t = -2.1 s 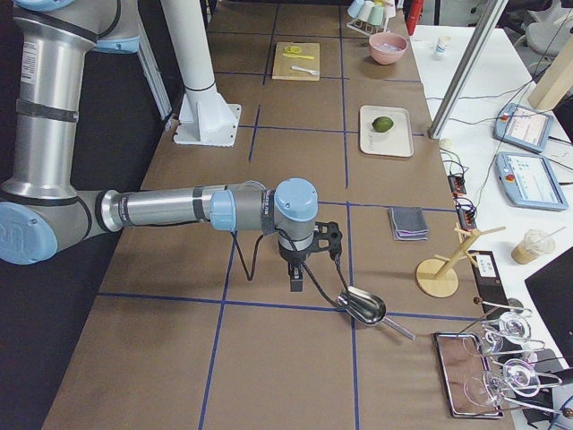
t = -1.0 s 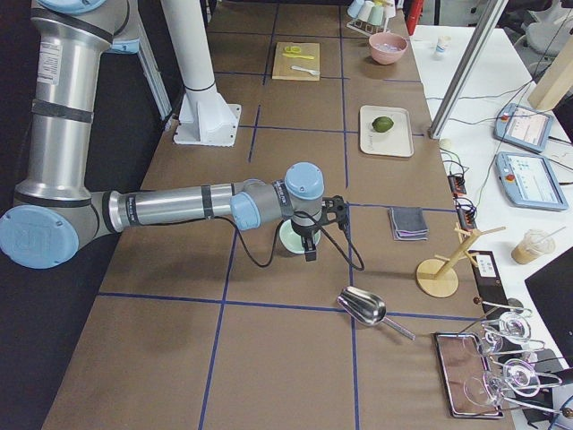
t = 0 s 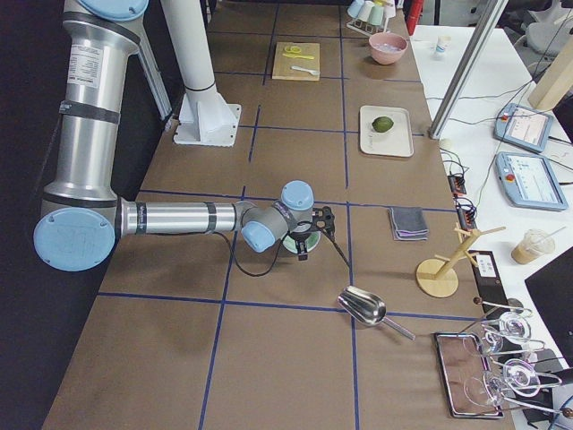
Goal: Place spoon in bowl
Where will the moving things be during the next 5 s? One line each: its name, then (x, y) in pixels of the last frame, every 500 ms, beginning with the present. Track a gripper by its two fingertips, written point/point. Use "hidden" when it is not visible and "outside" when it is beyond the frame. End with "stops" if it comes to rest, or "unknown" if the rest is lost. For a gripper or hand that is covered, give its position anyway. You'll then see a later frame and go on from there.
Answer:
light green bowl: (301, 238) (298, 236) (301, 225) (309, 192) (307, 160) (305, 128) (304, 118) stops
robot's left gripper: outside outside outside outside outside outside outside outside outside/(325, 2) outside/(325, 5) (333, 3)/(328, 9)
robot's right gripper: (299, 234)/(302, 257) (295, 247)/(297, 254) (301, 239)/(301, 240) (317, 199)/(317, 200) (316, 153)/(316, 154) (303, 127)/(303, 128) (301, 128)/(301, 129) (308, 122)/(305, 129) (330, 115)/(327, 132) (346, 152)/(351, 172) (341, 206)/(352, 230)

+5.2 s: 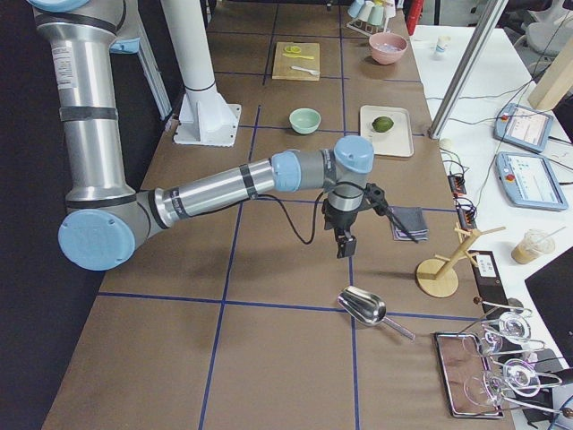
white spoon: (306, 71) (306, 71) (306, 71) (306, 71) (306, 71) (306, 71) (307, 71) (308, 70) (310, 70) (306, 84) (302, 99)
robot's left gripper: (334, 7)/(329, 13) (329, 22)/(324, 28) (317, 47)/(312, 55) (311, 61)/(306, 69) (309, 65)/(304, 73) (308, 68)/(302, 75) (306, 71)/(303, 75) (305, 71)/(304, 73) (308, 71)/(307, 72) (311, 82)/(310, 84) (305, 108)/(304, 110)
robot's right gripper: (328, 231)/(340, 257) (290, 270)/(297, 300) stops

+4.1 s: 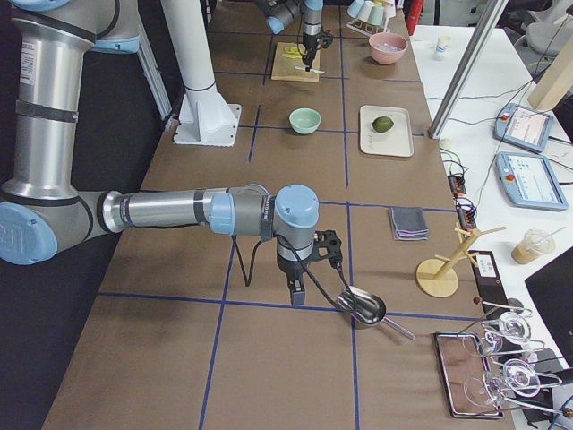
white spoon: (310, 70) (306, 86) (302, 101) (298, 117) stops
robot's left gripper: (309, 71)/(308, 73) (311, 85)/(309, 87) (304, 110)/(303, 112) (298, 115)/(296, 117) (305, 104)/(299, 112) (321, 73)/(315, 80) (332, 28)/(325, 35) outside/(319, 2) outside stops

